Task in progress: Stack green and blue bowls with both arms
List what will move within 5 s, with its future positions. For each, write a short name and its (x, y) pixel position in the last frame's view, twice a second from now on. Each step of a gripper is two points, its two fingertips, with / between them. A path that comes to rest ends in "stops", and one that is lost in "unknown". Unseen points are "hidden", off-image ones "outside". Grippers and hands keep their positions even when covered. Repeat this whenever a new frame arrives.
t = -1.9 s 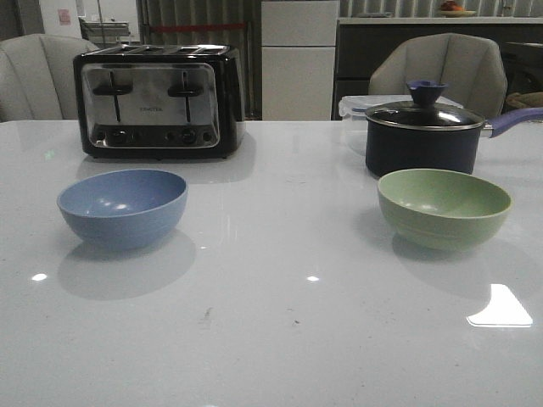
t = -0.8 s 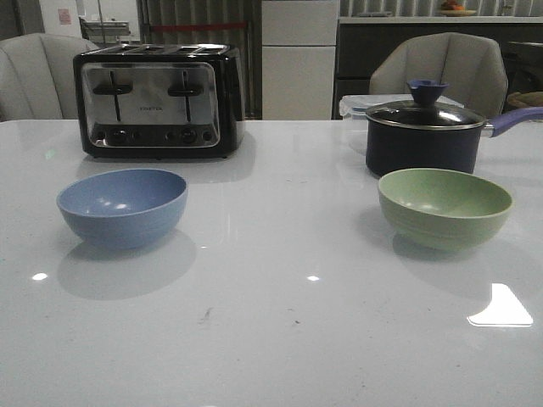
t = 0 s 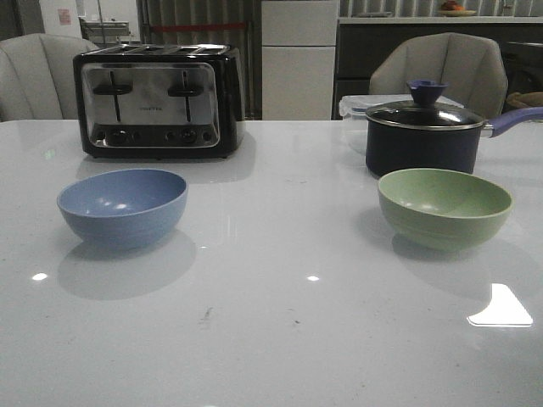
green bowl: (445, 209) (445, 209) (445, 209) (445, 209) (445, 209) (439, 187) (355, 187) (297, 254) (288, 264) stops
robot's right gripper: outside outside outside (533, 180)/outside (468, 210)/(511, 214) (479, 207)/(497, 208) (377, 192)/(393, 191) (328, 258)/(346, 254) (335, 169)/(368, 164) (488, 123)/(527, 115) outside

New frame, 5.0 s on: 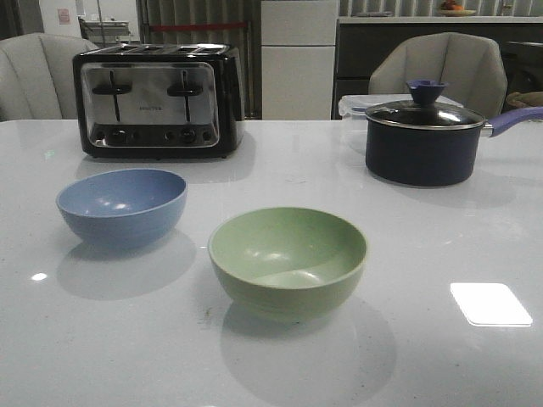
blue bowl: (122, 209) (122, 209) (122, 209) (121, 210) (150, 139) (252, 157) (286, 207) (288, 240) stops
robot's left gripper: outside outside/(17, 148) (45, 197)/(96, 204) (77, 210)/(94, 212) (83, 128)/(95, 128) (212, 141)/(224, 142) (234, 215)/(246, 216) (221, 210)/(257, 213) (107, 77)/(146, 81) outside outside

